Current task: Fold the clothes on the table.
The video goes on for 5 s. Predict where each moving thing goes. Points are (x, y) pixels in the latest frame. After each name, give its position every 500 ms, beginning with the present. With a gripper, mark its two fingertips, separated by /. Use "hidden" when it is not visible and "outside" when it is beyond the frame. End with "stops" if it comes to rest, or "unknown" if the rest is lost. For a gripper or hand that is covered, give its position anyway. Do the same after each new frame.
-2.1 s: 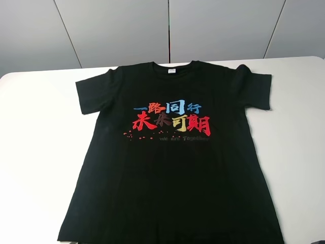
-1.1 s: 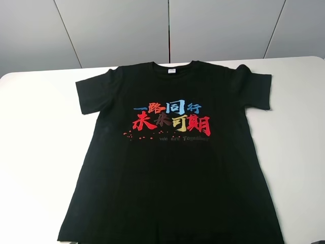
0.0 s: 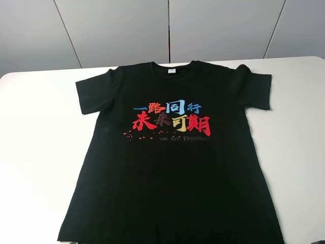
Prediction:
left gripper: outside outside outside (64, 97)/(67, 94) (84, 117)/(87, 114) (97, 131)/(101, 129) (94, 135)/(104, 123) (94, 135)/(102, 125) (93, 134)/(98, 129) stops
right gripper: outside outside outside (260, 78)/(256, 75) (235, 114)/(231, 111) (231, 120)/(228, 118) (231, 120)/(227, 117) (231, 119)/(227, 117) (235, 124)/(231, 120) (241, 132)/(238, 123) (239, 136)/(236, 122)

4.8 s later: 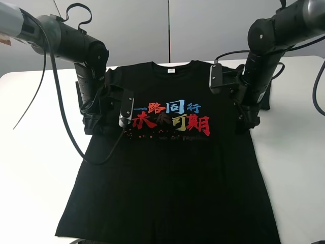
black printed T-shirt: (171, 154) (171, 154) (171, 154) (171, 153) (175, 97) (175, 28) (166, 116) (155, 125) (156, 121) (156, 118) (154, 117)
left gripper: (93, 134)/(97, 130) (93, 134)/(97, 130) (92, 134)/(96, 130) (90, 133)/(95, 130) (92, 77)/(95, 74) (66, 12)/(70, 10) (61, 124)/(66, 120) (52, 133)/(57, 129) (73, 126)/(77, 123) (89, 119)/(93, 116) (96, 109)/(100, 105)
right gripper: (241, 134)/(238, 121) (236, 138)/(234, 123) (237, 133)/(235, 126) (239, 129)/(236, 126) outside outside (246, 146)/(243, 142) (238, 112)/(234, 109) (229, 115)/(225, 112) (222, 114)/(218, 110) (223, 103)/(215, 99)

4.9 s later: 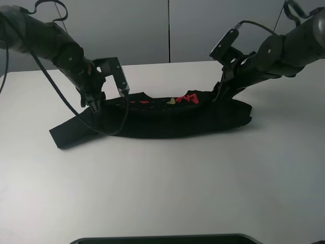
black printed T-shirt: (154, 117) (154, 117) (154, 117) (147, 117) (155, 118) (209, 113) (198, 113) (180, 116) (176, 116) stops
left gripper: (95, 113)/(100, 109) (96, 88)/(100, 84) (97, 72)/(100, 68) (96, 73)/(100, 69) (96, 73)/(100, 69) (95, 74)/(99, 70) (95, 73)/(99, 69) (96, 74)/(99, 70) (96, 72)/(100, 68) (90, 47)/(94, 42) (86, 30)/(89, 25)
right gripper: (219, 103)/(214, 100) (239, 100)/(220, 97) (244, 109)/(223, 97) (225, 113)/(215, 102) (230, 107)/(226, 101) (289, 83)/(286, 78) (237, 91)/(233, 84) (182, 110)/(178, 102) (146, 102)/(143, 97) (133, 106)/(119, 98) (131, 87)/(115, 78)

